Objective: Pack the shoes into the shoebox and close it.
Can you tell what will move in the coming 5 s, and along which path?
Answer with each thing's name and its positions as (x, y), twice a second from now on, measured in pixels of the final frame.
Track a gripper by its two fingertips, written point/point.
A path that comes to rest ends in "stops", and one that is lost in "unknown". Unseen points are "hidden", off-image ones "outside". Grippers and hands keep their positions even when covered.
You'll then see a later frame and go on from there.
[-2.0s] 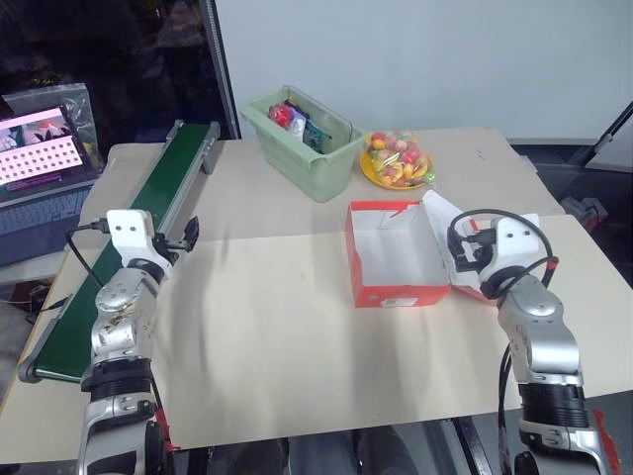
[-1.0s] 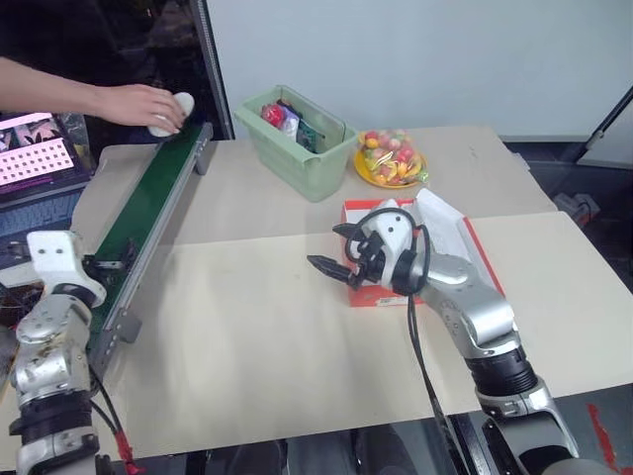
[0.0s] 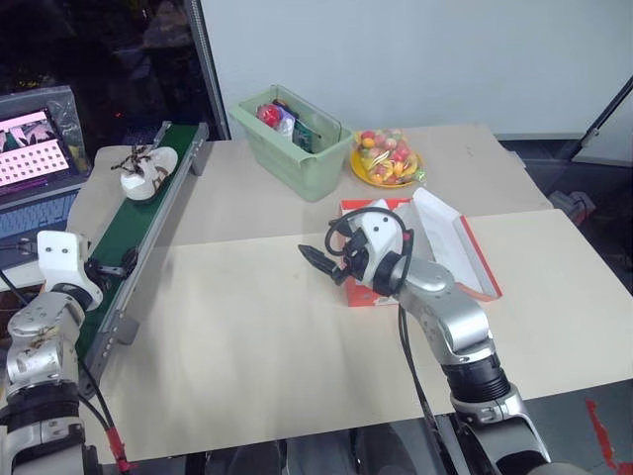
white baby shoe with brown laces: (149, 172) (131, 204) (116, 237) (139, 232) (235, 216) (325, 200) (350, 176) (419, 128) (442, 172) (427, 226) (408, 245)
left gripper: (75, 246)/(136, 248) (68, 256)/(127, 257) (76, 253)/(130, 255) (115, 241)/(151, 245) (207, 223)/(240, 235) (293, 206)/(322, 225) (293, 206)/(323, 228) (298, 211)/(331, 239) (305, 215)/(338, 245) (309, 220)/(342, 251) (308, 223)/(340, 254)
right gripper: (298, 245)/(327, 222) (299, 243)/(330, 220) (301, 239)/(333, 216) (305, 234)/(336, 214) (312, 214)/(328, 211) (318, 196)/(320, 208) (336, 179)/(339, 188) (396, 132)/(399, 143) (430, 171)/(433, 180) (422, 221)/(426, 229) (403, 233)/(409, 241)

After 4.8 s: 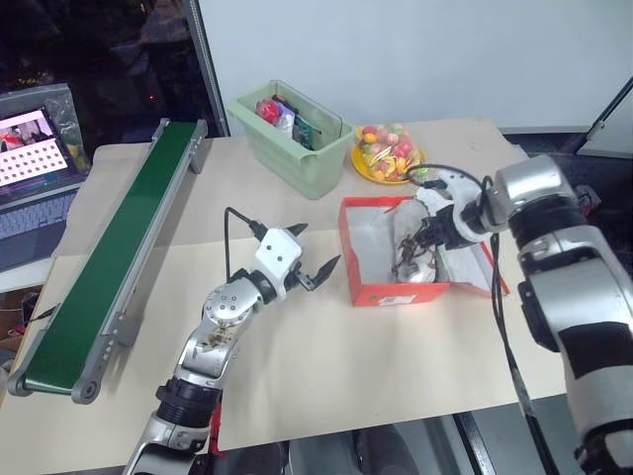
white baby shoe with brown laces: (414, 242) (398, 249) (394, 252) (390, 254) (388, 255) (388, 255) (388, 255) (391, 256) stops
white baby shoe with brown laces: hidden hidden hidden hidden hidden hidden (153, 171) (142, 198) (133, 222) (133, 230) (166, 195)
left gripper: (309, 224)/(341, 254) (307, 222)/(339, 253) (224, 225)/(266, 244) (141, 228)/(192, 234) (94, 231)/(151, 230) (96, 234)/(153, 234) (99, 237)/(155, 237) (101, 241)/(152, 241) (103, 246)/(148, 246) (114, 241)/(147, 242) (148, 209)/(178, 212)
right gripper: (409, 237)/(414, 245) (394, 227)/(401, 235) (379, 242)/(385, 245) (365, 257)/(370, 255) (351, 266)/(360, 258) (333, 273)/(353, 254) (315, 280)/(346, 250) (310, 296)/(335, 259) (311, 300)/(334, 261) (314, 288)/(338, 253) (322, 238)/(349, 224)

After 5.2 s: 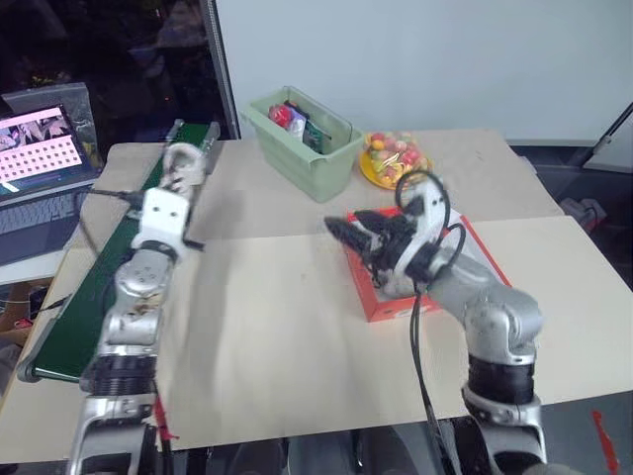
white baby shoe with brown laces: (395, 257) (388, 254) (388, 254) (388, 254) (388, 254) (388, 254) (388, 254) (385, 256) (375, 257) (371, 259) (382, 258)
white baby shoe with brown laces: (179, 181) (318, 197) (332, 194) (338, 191) (358, 169) (424, 171) (395, 238) (366, 251) (352, 255) (347, 257) (357, 257)
red shoebox with hinged lid: (416, 258) (408, 255) (408, 255) (408, 255) (408, 255) (408, 255) (408, 255) (408, 255) (400, 257) stops
left gripper: (161, 196)/(190, 200) (297, 207)/(324, 218) (313, 207)/(338, 217) (315, 205)/(341, 218) (328, 199)/(355, 222) (309, 214)/(332, 237) (311, 222)/(333, 243) (309, 228)/(332, 250) (313, 228)/(336, 250) (314, 227)/(337, 249) (316, 221)/(339, 243)
right gripper: (325, 219)/(354, 213) (334, 184)/(345, 212) (329, 172)/(339, 204) (337, 174)/(343, 188) (364, 148)/(368, 160) (415, 153)/(419, 163) (383, 218)/(387, 226) (353, 235)/(357, 242) (339, 239)/(343, 247) (334, 241)/(338, 249) (337, 236)/(344, 245)

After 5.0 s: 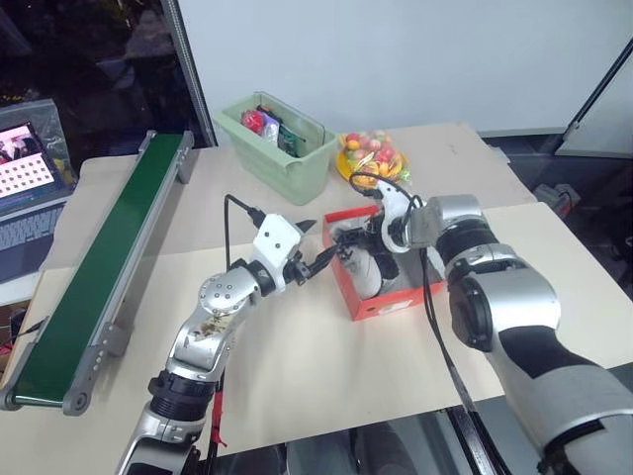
white baby shoe with brown laces: (382, 258) (391, 257) (392, 257) (392, 257) (363, 251) (361, 248) (361, 248) (366, 248) (366, 250) (368, 247) (366, 242)
white baby shoe with brown laces: (357, 257) (368, 251) (365, 255) (363, 255) (335, 250) (334, 248) (334, 248) (339, 248) stops
red shoebox with hinged lid: (399, 256) (404, 255) (406, 255) (405, 255) (382, 250) (377, 248) (377, 248) (382, 248) (382, 248) (383, 245) (384, 229)
left gripper: (316, 221)/(339, 243) (318, 219)/(340, 242) (317, 219)/(340, 242) (314, 218)/(337, 241) (313, 217)/(335, 240) (313, 217)/(335, 240) (272, 214)/(297, 232) (261, 230)/(285, 247) (274, 234)/(296, 254) (276, 227)/(299, 249) (278, 221)/(300, 242)
right gripper: (337, 236)/(344, 245) (360, 217)/(368, 223) (367, 185)/(373, 189) (370, 226)/(374, 231) (339, 234)/(343, 238) (355, 223)/(359, 227) (361, 207)/(364, 211) (423, 239)/(426, 243) (470, 329)/(469, 336) (453, 273)/(456, 273) (445, 225)/(451, 223)

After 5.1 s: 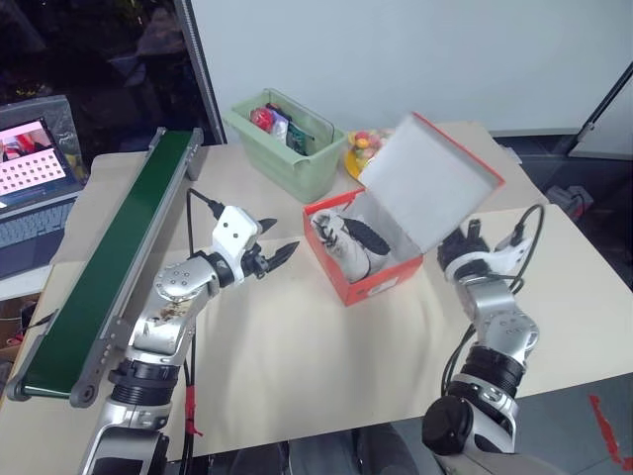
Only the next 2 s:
red shoebox with hinged lid: (384, 226) (360, 241) (361, 245) (365, 245) (367, 244)
left gripper: (278, 220)/(301, 240) (279, 219)/(302, 240) (277, 218)/(300, 239) (252, 210)/(279, 227) (229, 202)/(259, 215)
right gripper: (444, 216)/(450, 214) (377, 197)/(381, 199) (318, 236)/(322, 241) (337, 214)/(341, 218) (366, 177)/(370, 180)

